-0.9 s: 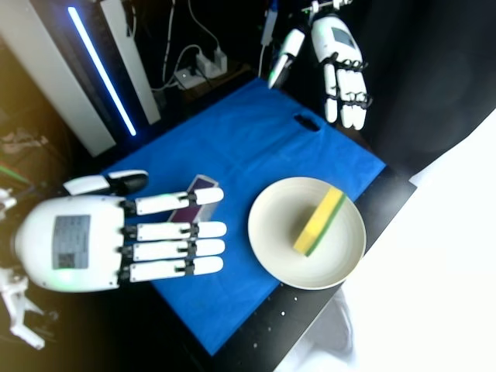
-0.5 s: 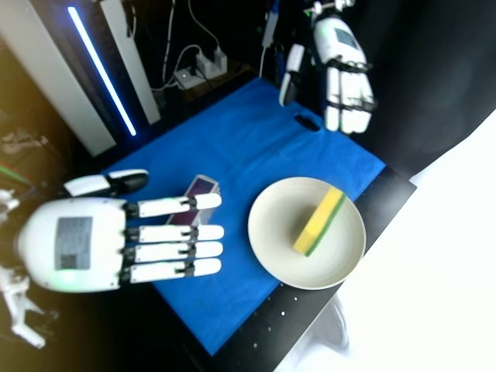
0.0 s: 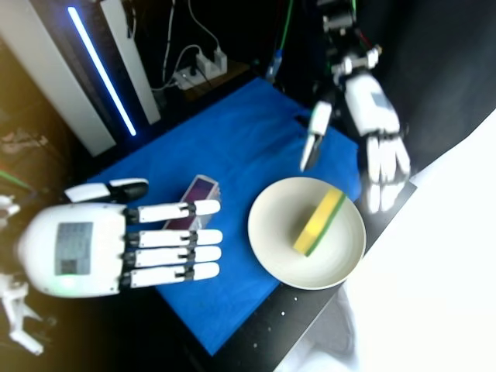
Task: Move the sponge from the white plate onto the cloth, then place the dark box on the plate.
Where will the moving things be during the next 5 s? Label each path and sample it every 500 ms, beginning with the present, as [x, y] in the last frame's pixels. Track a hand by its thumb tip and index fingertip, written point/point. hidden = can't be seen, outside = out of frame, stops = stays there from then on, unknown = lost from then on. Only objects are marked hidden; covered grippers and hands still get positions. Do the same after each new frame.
yellow and green sponge: [319, 222] [318, 220] [309, 201] [287, 149] [267, 117] [269, 124] [275, 139] stops
dark purple box: [191, 211] [191, 211] [191, 211] [191, 211] [191, 211] [191, 211] [191, 211] [206, 185] [222, 156] [290, 167] [308, 209]
left robot hand: [146, 188]/[219, 205] [148, 193]/[219, 210] [153, 194]/[221, 212] [153, 187]/[221, 205] [151, 182]/[220, 201] [149, 184]/[221, 198] [155, 186]/[229, 198] [176, 169]/[241, 181] [199, 151]/[253, 161] [271, 163]/[321, 177] [291, 199]/[344, 222]
right robot hand: [304, 170]/[373, 211] [300, 196]/[358, 241] [310, 183]/[338, 206] [292, 131]/[305, 155] [272, 99]/[275, 122] [252, 105]/[276, 145] [247, 103]/[285, 140] [247, 102]/[288, 136] [248, 100]/[291, 133] [250, 101]/[296, 131] [249, 102]/[295, 130]

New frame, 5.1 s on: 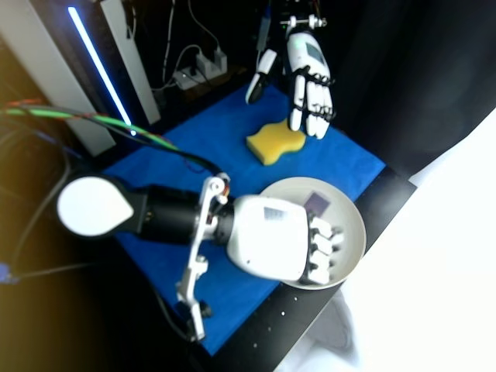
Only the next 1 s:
left robot hand: [288, 212]/[342, 237] [197, 175]/[243, 191] [125, 145]/[164, 154]
right robot hand: [249, 102]/[294, 129] [251, 78]/[321, 103] [253, 59]/[343, 82]

